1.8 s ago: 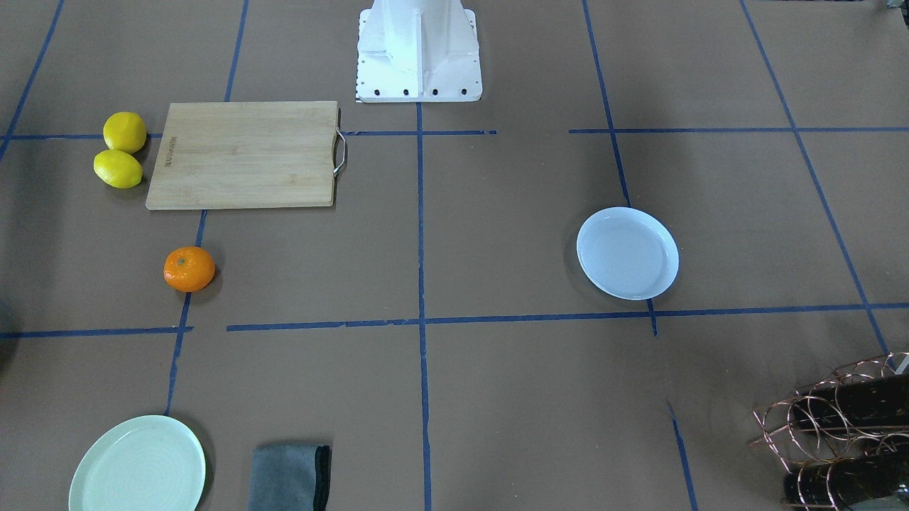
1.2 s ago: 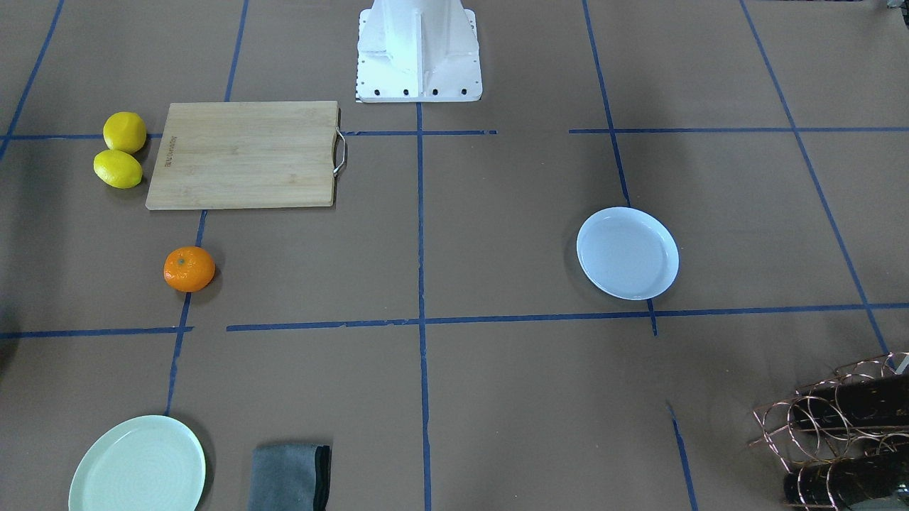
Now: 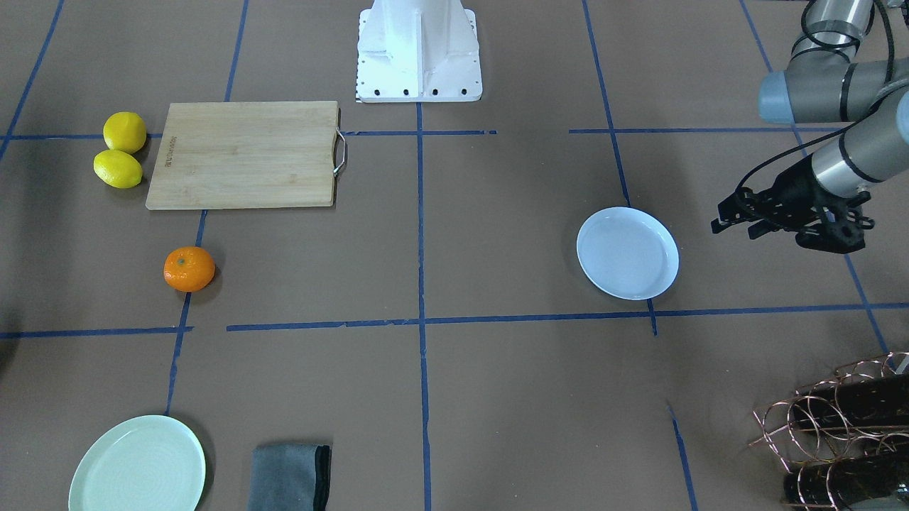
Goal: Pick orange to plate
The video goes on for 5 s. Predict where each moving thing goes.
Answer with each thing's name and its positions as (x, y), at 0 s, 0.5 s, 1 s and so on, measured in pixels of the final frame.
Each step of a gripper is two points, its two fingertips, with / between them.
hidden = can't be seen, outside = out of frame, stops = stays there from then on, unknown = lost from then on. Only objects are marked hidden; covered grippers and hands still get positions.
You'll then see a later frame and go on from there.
pale blue plate: (628, 253) (628, 253) (627, 252) (625, 250) (590, 245) (522, 240) (474, 242) (426, 244) stops
robot's left gripper: (732, 241)/(697, 236) (699, 251)/(666, 248) (688, 252)/(660, 249) (675, 253)/(664, 251) (646, 248)/(644, 248) (543, 234)/(541, 234) (475, 239)/(474, 239) (465, 241)/(463, 241) (483, 224)/(449, 216) (499, 215)/(458, 205) (499, 214)/(458, 205)
robot's right gripper: outside outside outside outside outside outside outside outside (2, 225)/outside (132, 238)/(75, 259) (187, 246)/(133, 261)

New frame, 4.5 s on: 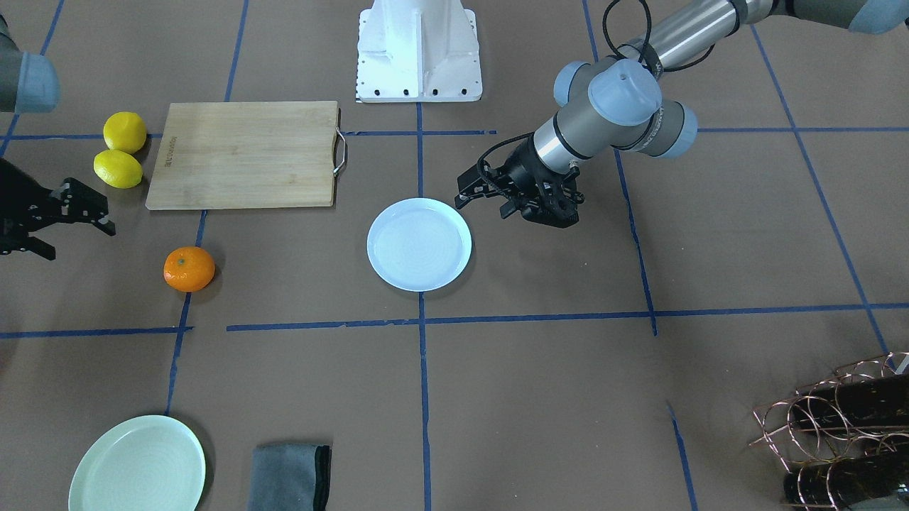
orange: (189, 268) (189, 268) (189, 268) (189, 268) (189, 268) (188, 269) (187, 269) (236, 259) (309, 244) (374, 243) (415, 243)
robot's left gripper: (499, 215)/(458, 205) (499, 214)/(458, 205) (499, 214)/(458, 205) (499, 212)/(457, 203) (498, 211)/(457, 201) (498, 210)/(456, 200) (501, 206)/(460, 195) (505, 200)/(464, 188) (513, 189)/(472, 176) (533, 176)/(493, 162) (536, 175)/(496, 161)
robot's right gripper: (138, 239)/(81, 259) (189, 246)/(135, 261) (203, 254)/(149, 264) (207, 259)/(154, 268) (215, 266)/(162, 275) (215, 268)/(162, 277) (214, 270)/(163, 278) (223, 270)/(178, 279) (335, 246)/(293, 252) (430, 247)/(388, 249) (439, 247)/(399, 247)

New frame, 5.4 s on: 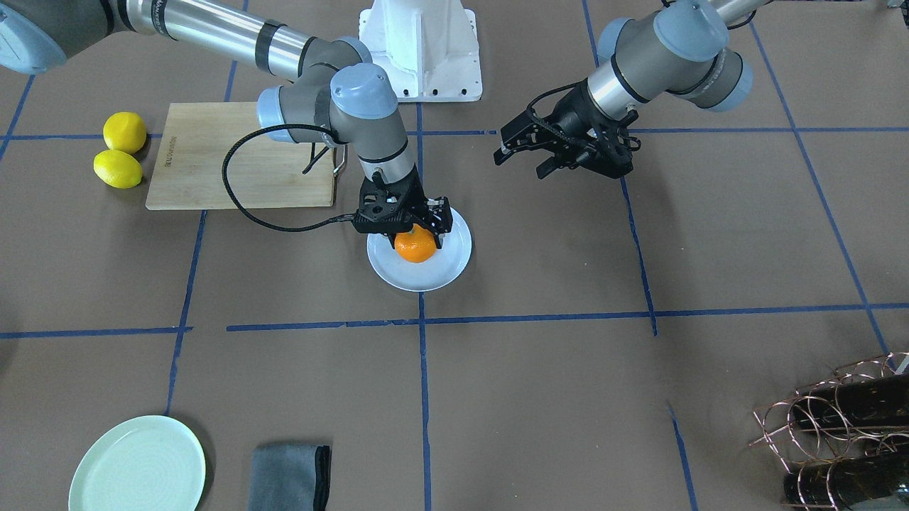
robot's left gripper: (535, 175)/(496, 162) (536, 176)/(496, 163) (568, 186)/(529, 174) (688, 199)/(646, 183) (866, 201)/(813, 182) outside outside outside outside outside outside
robot's right gripper: (438, 247)/(399, 247) (446, 243)/(399, 245) (389, 237)/(339, 238) (164, 247)/(109, 255) outside outside outside outside outside outside outside

